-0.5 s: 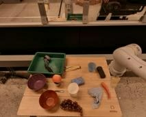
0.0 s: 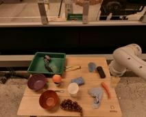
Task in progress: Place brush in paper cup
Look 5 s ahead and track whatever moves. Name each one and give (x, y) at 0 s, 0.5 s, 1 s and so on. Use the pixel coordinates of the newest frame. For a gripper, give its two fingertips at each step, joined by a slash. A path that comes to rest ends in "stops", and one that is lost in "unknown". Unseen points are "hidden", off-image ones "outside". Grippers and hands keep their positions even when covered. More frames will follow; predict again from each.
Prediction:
robot's right gripper: (113, 85)/(108, 67) (113, 85)/(108, 67) (113, 84)/(108, 67) (108, 81)/(103, 65) (104, 78)/(98, 63) (103, 77)/(97, 61) (100, 75)/(94, 60) (97, 73)/(91, 58) (94, 71)/(87, 57) (91, 69)/(84, 55) (88, 68)/(81, 55)

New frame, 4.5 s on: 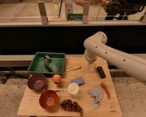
robot's right gripper: (91, 69)/(84, 55) (88, 68)/(81, 55) (85, 68)/(78, 54) (83, 67)/(76, 54) (79, 67)/(72, 54) (76, 66)/(68, 53) (73, 65)/(64, 53) (70, 64)/(61, 53) (69, 64)/(60, 53) (67, 64)/(59, 54) (65, 62)/(62, 57)

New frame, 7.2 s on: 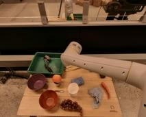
robot's right gripper: (64, 61)/(63, 60) (64, 63)/(61, 59) (62, 62)/(52, 53) (60, 59)/(47, 52) (58, 59)/(45, 56) (57, 61)/(44, 60) (54, 65)/(42, 65) (54, 65)/(42, 65) (51, 65)/(45, 65) (48, 64)/(47, 64) (48, 62)/(47, 62)

